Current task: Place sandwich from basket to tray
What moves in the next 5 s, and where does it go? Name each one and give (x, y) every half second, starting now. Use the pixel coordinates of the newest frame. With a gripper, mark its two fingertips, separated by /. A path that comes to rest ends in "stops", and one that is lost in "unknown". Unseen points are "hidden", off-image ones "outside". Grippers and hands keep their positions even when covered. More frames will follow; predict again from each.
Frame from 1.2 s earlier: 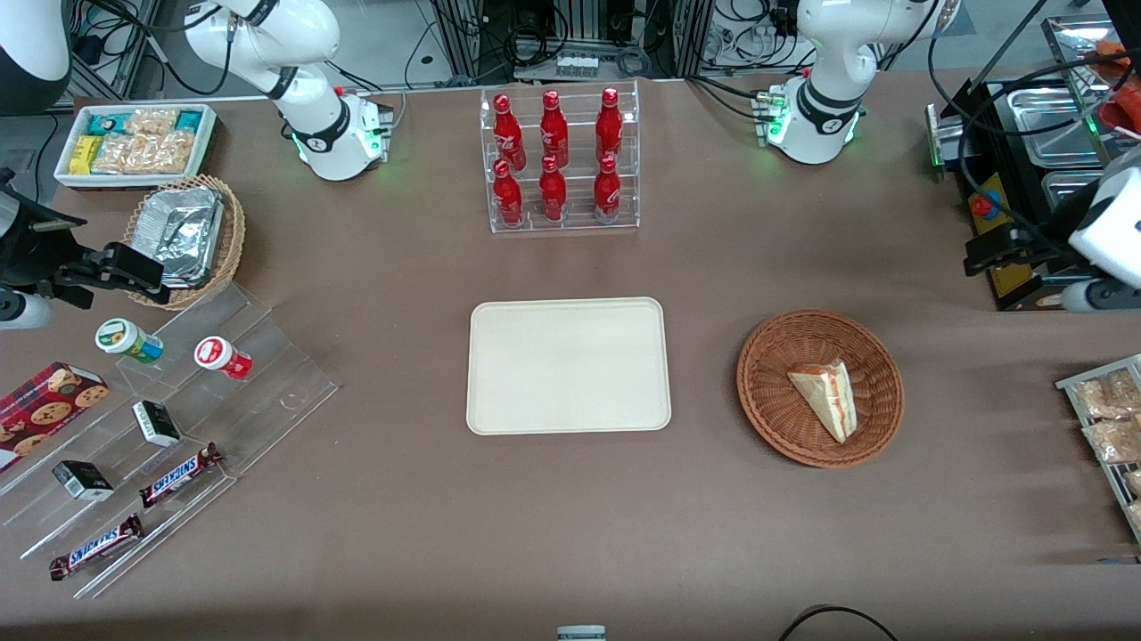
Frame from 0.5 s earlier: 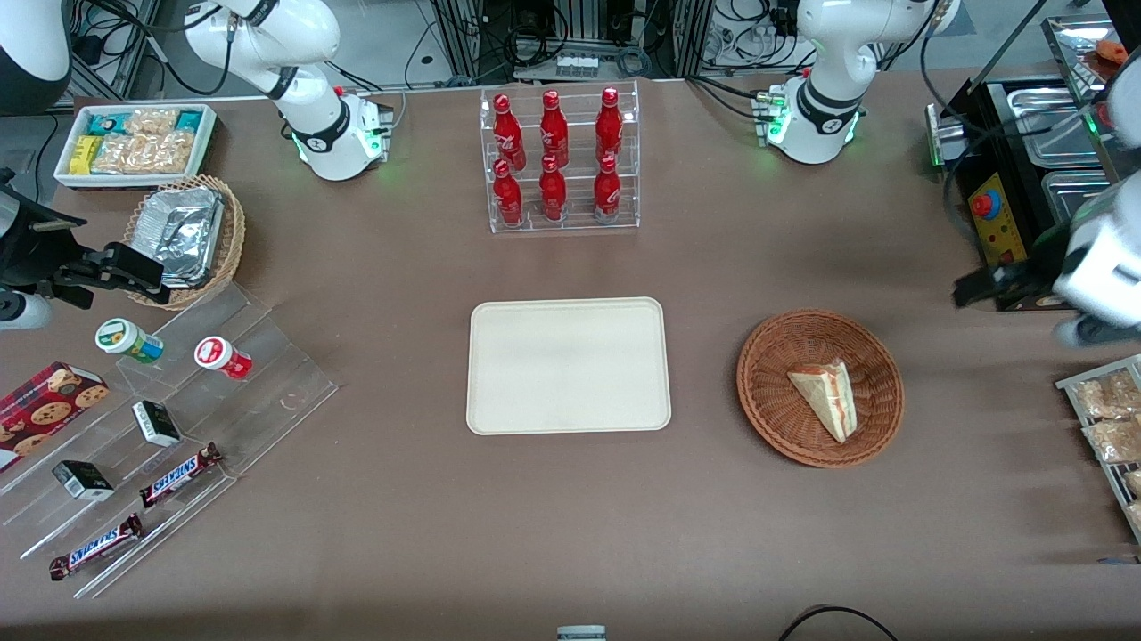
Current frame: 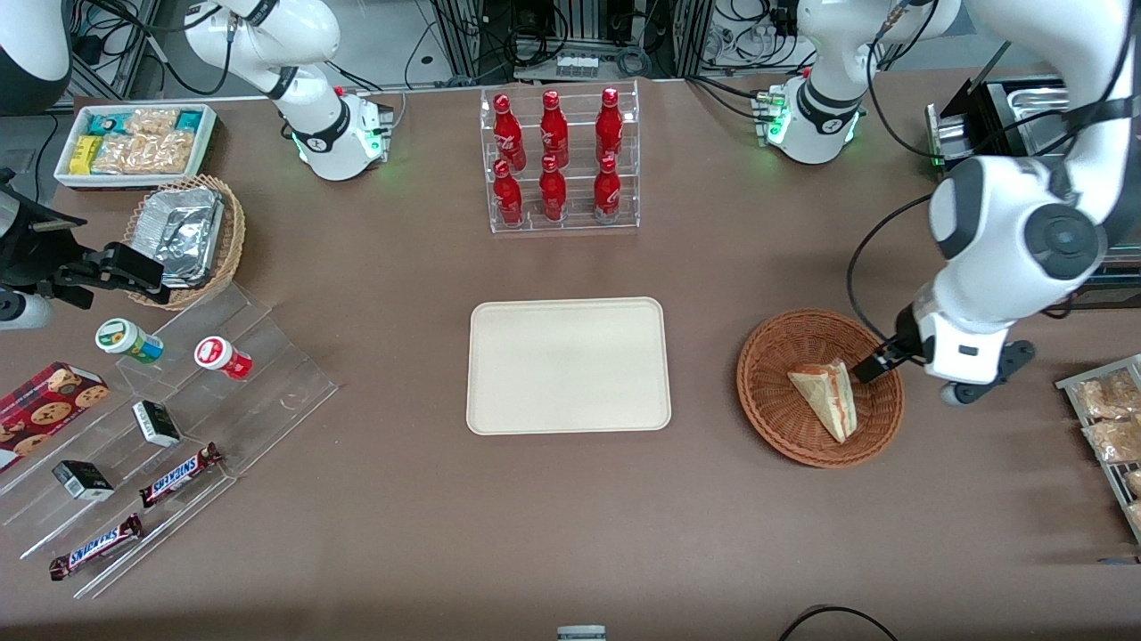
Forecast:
wrapped triangular sandwich: (825, 397) (825, 397) (825, 397) (825, 397) (828, 392) (795, 367) (702, 353) (608, 368) (593, 373) (577, 378) (572, 379)
gripper: (861, 376)/(903, 345) (833, 385)/(871, 356) (825, 395)/(861, 367) (814, 391)/(848, 365) (824, 386)/(837, 376) (812, 342)/(819, 338) (696, 309)/(705, 307) (590, 337)/(598, 335) (571, 357)/(578, 356) (561, 357)/(590, 353) (574, 344)/(627, 328)

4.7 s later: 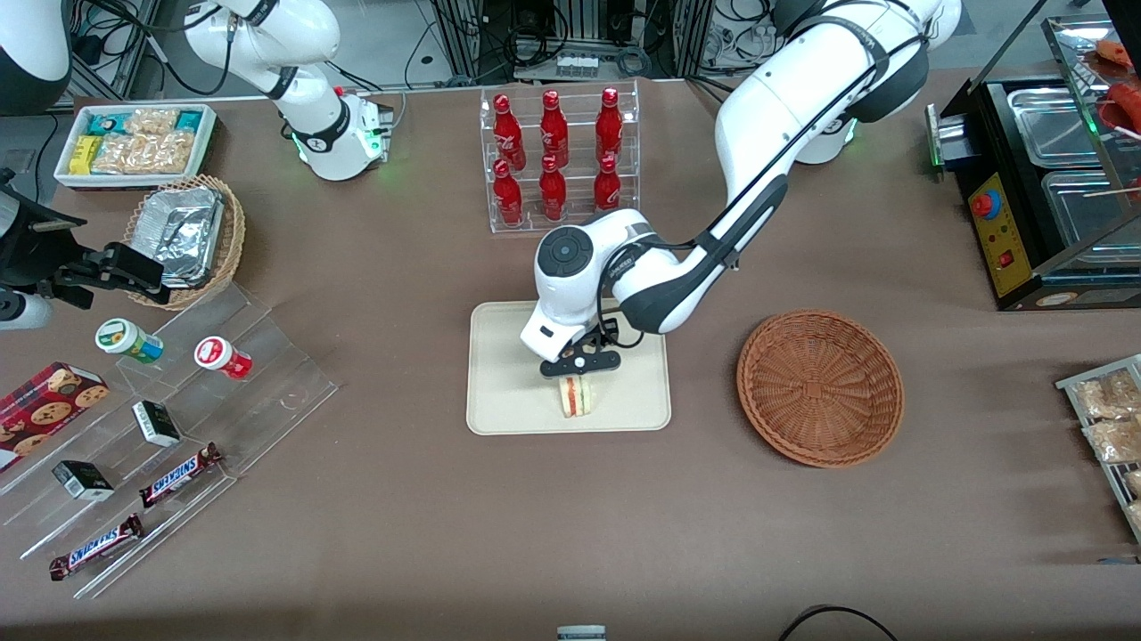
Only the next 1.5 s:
gripper: (557, 357)/(597, 351) (618, 332)/(674, 310) (802, 288)/(871, 268) (919, 280)/(991, 265)

